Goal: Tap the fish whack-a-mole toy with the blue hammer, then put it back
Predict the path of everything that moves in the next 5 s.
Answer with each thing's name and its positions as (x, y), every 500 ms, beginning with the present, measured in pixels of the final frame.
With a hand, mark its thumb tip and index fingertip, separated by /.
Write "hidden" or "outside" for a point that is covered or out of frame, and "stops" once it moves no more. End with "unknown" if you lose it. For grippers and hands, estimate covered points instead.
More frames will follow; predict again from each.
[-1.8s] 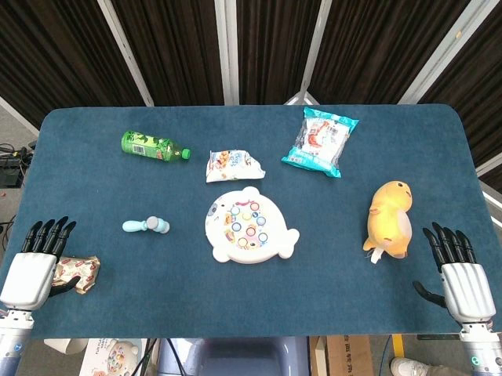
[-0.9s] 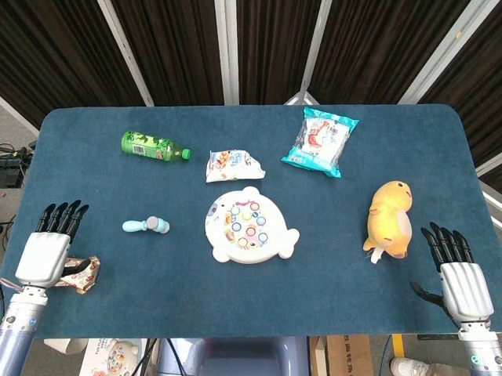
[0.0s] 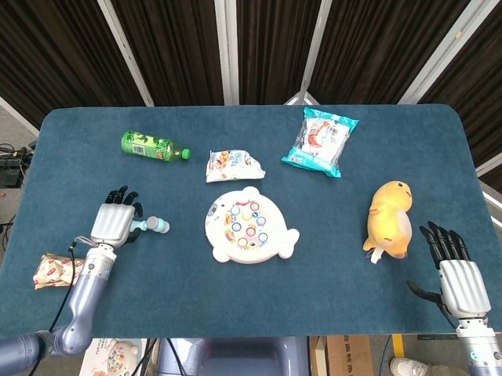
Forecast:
light blue toy hammer: (147, 226) (147, 226) (147, 226) (147, 226) (147, 225) (147, 222) (149, 217) (158, 210) (190, 194) (229, 188) (232, 194)
left robot hand: (139, 230)/(141, 215) (145, 232)/(147, 217) (148, 232)/(151, 216) (149, 232)/(152, 216) (149, 231)/(152, 215) (150, 228)/(151, 214) (152, 225)/(153, 212) (162, 219)/(163, 205) (191, 206)/(195, 190) (229, 201)/(235, 186) (232, 205)/(239, 192)

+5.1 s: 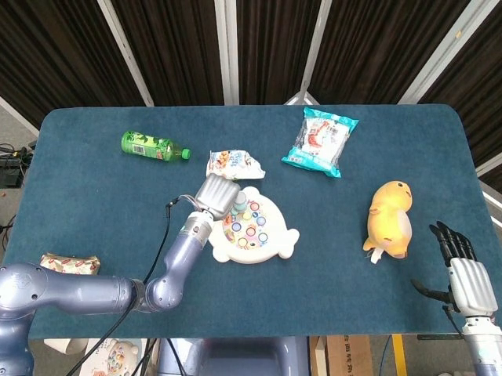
light blue toy hammer: (231, 195) (227, 197) (226, 197) (232, 196) (235, 200) (237, 203) (233, 199) (207, 198) (167, 210) (155, 217) (155, 218)
left robot hand: (231, 206)/(238, 193) (227, 208)/(234, 195) (226, 208)/(233, 195) (232, 208)/(239, 194) (235, 212)/(242, 199) (237, 214)/(244, 202) (233, 210)/(240, 197) (208, 209)/(214, 195) (168, 220)/(173, 205) (155, 226)/(161, 211) (156, 227)/(161, 212)

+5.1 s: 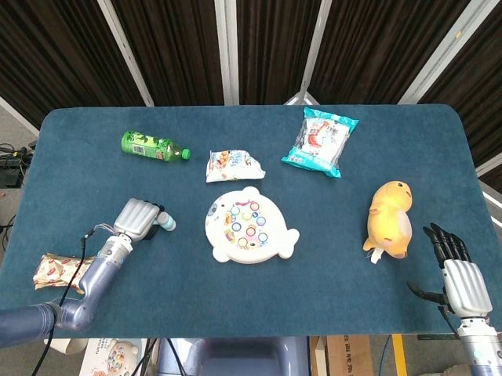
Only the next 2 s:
left robot hand: (157, 227)/(162, 212) (156, 227)/(161, 213) (154, 230)/(161, 210) (150, 238)/(161, 205) (149, 237)/(163, 191)

